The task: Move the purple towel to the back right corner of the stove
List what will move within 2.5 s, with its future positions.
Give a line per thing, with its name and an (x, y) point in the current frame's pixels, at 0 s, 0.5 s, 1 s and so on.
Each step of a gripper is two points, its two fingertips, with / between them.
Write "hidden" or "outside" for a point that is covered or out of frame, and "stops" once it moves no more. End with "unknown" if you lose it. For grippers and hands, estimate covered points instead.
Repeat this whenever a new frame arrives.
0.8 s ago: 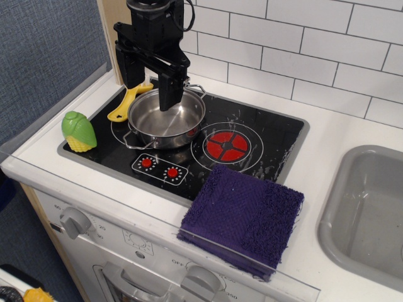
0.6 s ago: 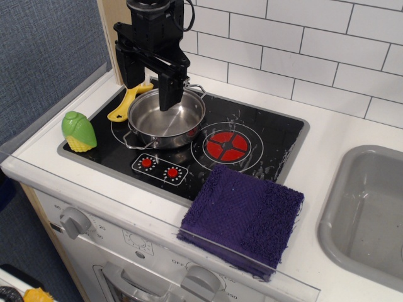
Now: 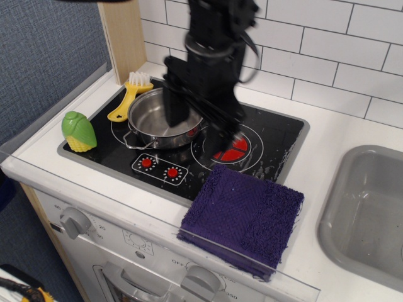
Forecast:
purple towel: (242, 221) (242, 221) (243, 220) (268, 173) (298, 127) (298, 127)
black gripper: (174, 125)/(212, 155) (214, 181)/(260, 212) (219, 201)/(266, 229) (243, 164)/(288, 183) (276, 119)/(315, 135) (277, 118)/(317, 134)

